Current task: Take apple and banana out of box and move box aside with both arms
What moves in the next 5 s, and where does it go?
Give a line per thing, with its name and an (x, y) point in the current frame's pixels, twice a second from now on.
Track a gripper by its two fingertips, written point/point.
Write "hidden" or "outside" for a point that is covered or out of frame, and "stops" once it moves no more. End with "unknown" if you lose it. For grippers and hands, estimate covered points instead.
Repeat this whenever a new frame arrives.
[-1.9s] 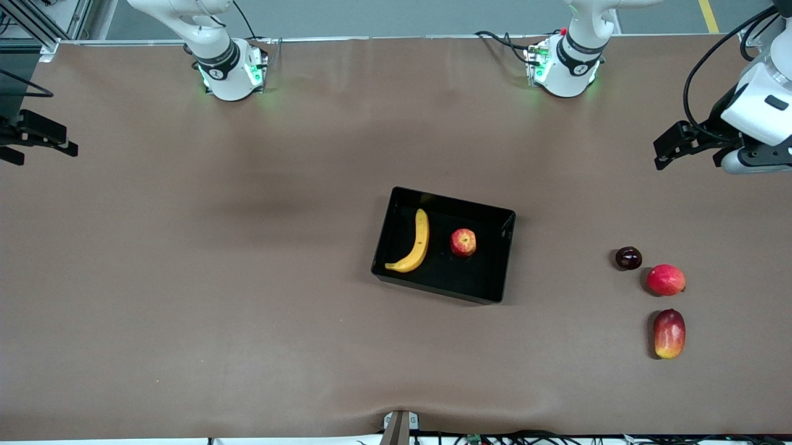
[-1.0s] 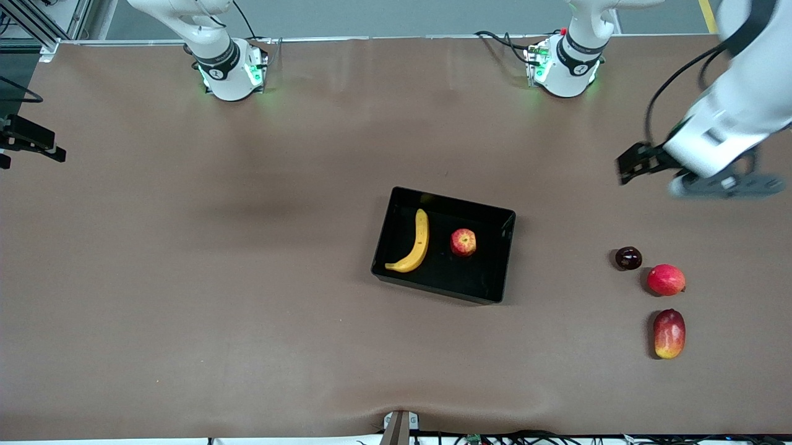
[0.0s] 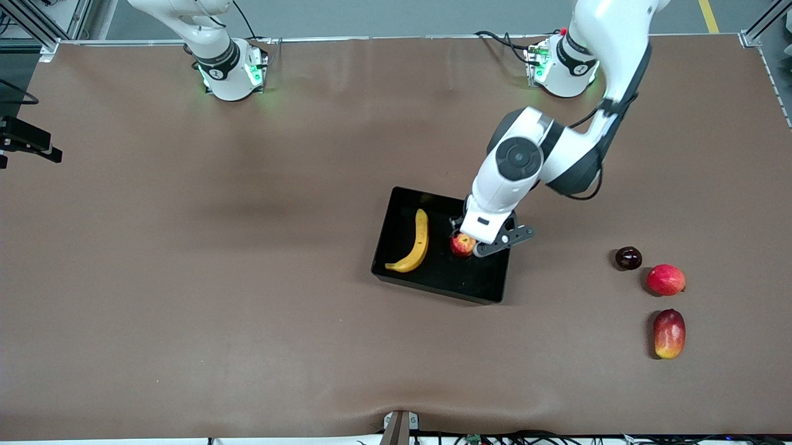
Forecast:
red apple: (463, 242) hidden hidden (461, 243) (478, 253) (534, 270) (574, 278) (582, 279) (583, 282) (574, 284) (589, 297)
robot's left gripper: (455, 234)/(488, 222) (449, 247)/(477, 229) (446, 251)/(471, 234) (447, 255)/(466, 241) (461, 253)/(484, 239) (522, 273)/(547, 261) (562, 282)/(588, 271) (569, 281)/(594, 272) (570, 283)/(595, 275) (561, 285)/(586, 278) (571, 299)/(596, 292)

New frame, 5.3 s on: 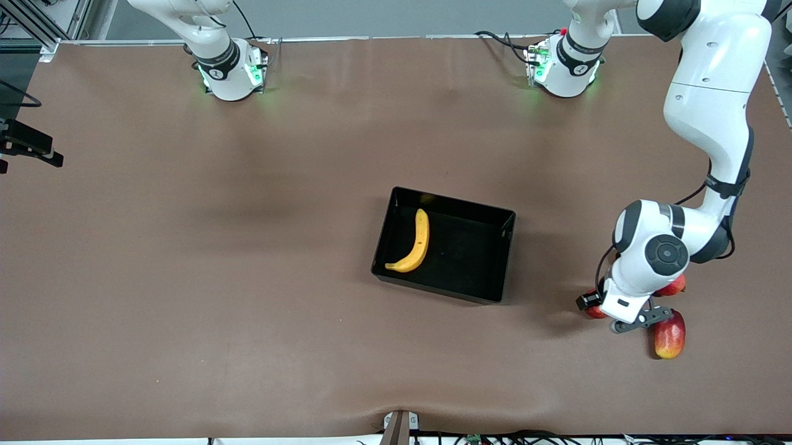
red apple: (598, 305) (605, 308) (613, 310) (619, 311) stops
robot's left gripper: (586, 307)/(610, 299) (608, 312)/(633, 305) (607, 315)/(639, 306) (580, 311)/(617, 305) (477, 268)/(515, 264) (421, 242)/(456, 243) (417, 237)/(449, 239) (411, 233)/(443, 236) (412, 234)/(436, 237) (416, 238)/(428, 239) (411, 251)/(424, 252)

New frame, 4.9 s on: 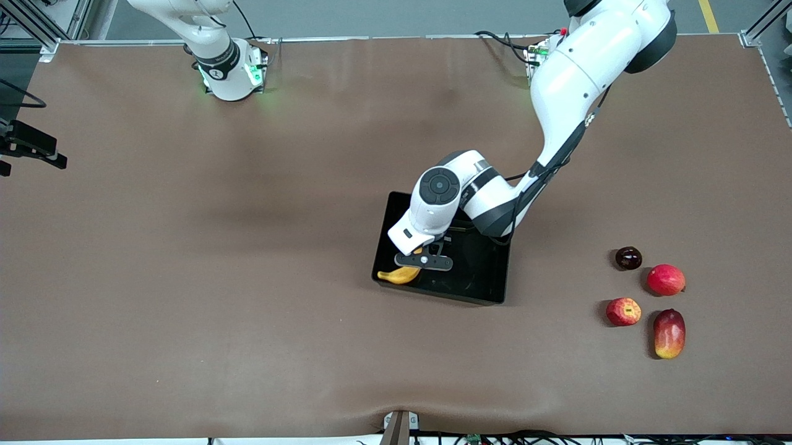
yellow banana: (411, 256) (453, 260) (496, 264) (526, 270) (555, 275) (584, 280) stops
black box: (443, 247) (443, 248) (443, 250) (443, 250) (443, 250) (443, 250) (443, 250) (440, 245) (407, 262) (309, 263) (260, 257)
robot's left gripper: (413, 248)/(425, 250) (428, 252)/(443, 253) (500, 249)/(516, 251) (572, 253)/(587, 255) (593, 262)/(607, 263) (588, 273)/(602, 273) (589, 278)/(603, 278) (584, 284)/(616, 285) (589, 287)/(631, 286) (620, 275)/(665, 271) (661, 236)/(713, 230)
robot's right gripper: (11, 171)/(63, 164) (32, 175)/(83, 166) (81, 203)/(128, 192) (157, 247)/(197, 235) (285, 255)/(323, 250) (354, 244)/(388, 243) (370, 240)/(391, 242) (377, 246)/(380, 246) (345, 253)/(348, 253) (241, 253)/(244, 253) (151, 253)/(154, 253)

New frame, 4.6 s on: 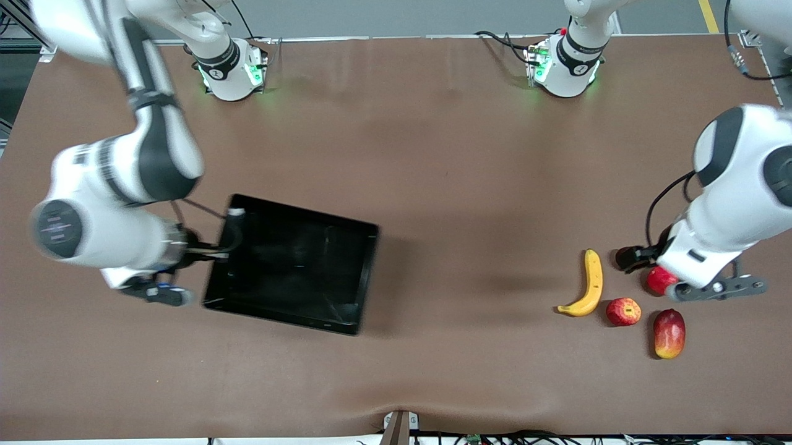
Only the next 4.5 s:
black box: (292, 263) (254, 256) (217, 248) (179, 240) stops
robot's left gripper: (626, 270)/(673, 265) (666, 230)/(720, 225) (682, 204)/(741, 201) (685, 196)/(746, 191) (694, 182)/(754, 178) (670, 171)/(728, 168) (665, 157)/(724, 155) (662, 148)/(716, 148) (651, 147)/(704, 149) (643, 147)/(696, 149)
robot's right gripper: (224, 254)/(226, 254) (143, 253)/(145, 253) (122, 240)/(124, 240) (118, 239)/(119, 239) (124, 234)/(136, 234) (42, 269)/(80, 258) (63, 272)/(114, 256) (73, 173)/(126, 169) (64, 170)/(115, 167) (38, 162)/(89, 153)

